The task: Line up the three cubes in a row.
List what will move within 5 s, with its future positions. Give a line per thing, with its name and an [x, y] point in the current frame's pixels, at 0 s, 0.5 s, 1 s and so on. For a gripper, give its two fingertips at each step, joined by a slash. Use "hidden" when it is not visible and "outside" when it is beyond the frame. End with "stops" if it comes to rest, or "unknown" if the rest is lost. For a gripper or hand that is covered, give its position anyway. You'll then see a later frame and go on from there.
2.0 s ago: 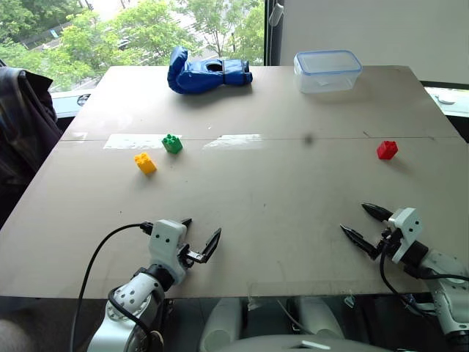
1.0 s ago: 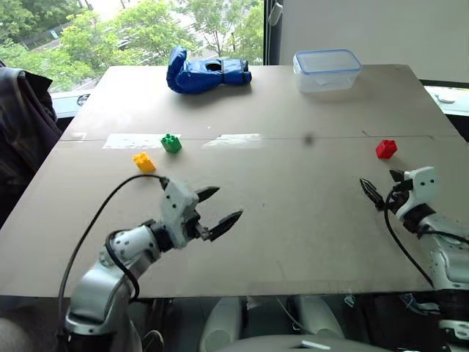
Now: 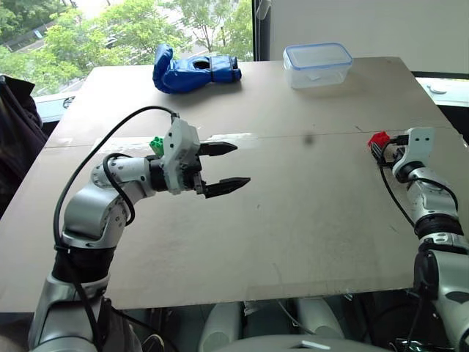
red cube block: [379, 142] [378, 142] [367, 143] [349, 179] [337, 193] [333, 193] stops
green cube block: [160, 147] [160, 147] [160, 147] [160, 147] [160, 147] [160, 147] [160, 147] hidden [166, 143] stops
yellow cube block: hidden hidden hidden [133, 167] [133, 167] [133, 167] [133, 167] [136, 165] hidden [142, 163] [139, 164]
left gripper: [238, 147]/[251, 178] [238, 149]/[251, 180] [239, 150]/[251, 183] [239, 162]/[249, 196] [240, 168]/[249, 202] [241, 171]/[249, 206] [242, 174]/[249, 210] [194, 145]/[218, 161] [154, 134]/[187, 138] [149, 130]/[178, 139] [157, 135]/[180, 149]
right gripper: [399, 140]/[372, 143] [381, 134]/[363, 137] [374, 136]/[358, 138] [356, 170]/[341, 173] [347, 184]/[327, 190] [346, 186]/[321, 193] [345, 189]/[315, 197] [337, 166]/[312, 190] [327, 157]/[304, 186] [321, 154]/[298, 183] [321, 153]/[298, 183]

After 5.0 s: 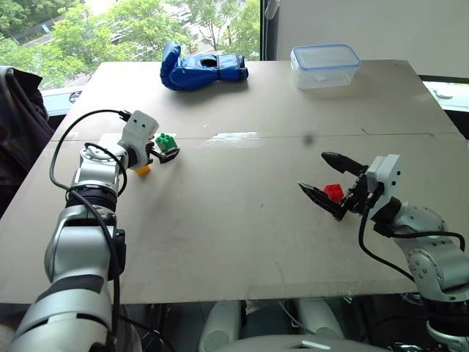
green cube block: [166, 143] [166, 143] [175, 144] [236, 163] [278, 184] [294, 189] [299, 196] stops
left gripper: [157, 135]/[180, 149] [161, 137]/[177, 145] [172, 138]/[182, 145] [234, 155]/[239, 165] [278, 175]/[282, 187] [294, 179]/[298, 192] [298, 186]/[302, 199] [299, 188]/[303, 202] [299, 188]/[303, 202] [278, 179]/[284, 200] [257, 169]/[265, 198]
right gripper: [321, 153]/[298, 183] [319, 156]/[298, 186] [319, 157]/[298, 187] [338, 155]/[315, 183] [352, 173]/[331, 199] [361, 179]/[341, 207] [362, 179]/[341, 206] [358, 183]/[338, 210] [357, 183]/[337, 210] [354, 181]/[335, 209] [352, 179]/[333, 208]

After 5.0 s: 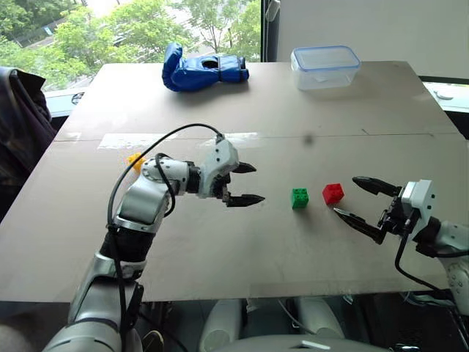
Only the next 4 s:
yellow cube block: [140, 164] [146, 161] [146, 161] [143, 158] [251, 191] [262, 200] [266, 203] stops
left gripper: [257, 169]/[265, 198] [117, 166]/[153, 164] [130, 155]/[164, 155] [136, 155]/[152, 155] [254, 183]/[261, 199] [267, 191]/[266, 210] [271, 194]/[270, 213] [268, 190]/[262, 220] [229, 190]/[232, 224]
right gripper: [352, 179]/[333, 208] [325, 169]/[312, 204] [322, 168]/[310, 203] [322, 169]/[310, 203] [333, 179]/[320, 209] [339, 180]/[324, 212] [339, 181]/[325, 213] [339, 180]/[324, 212] [351, 191]/[337, 220]

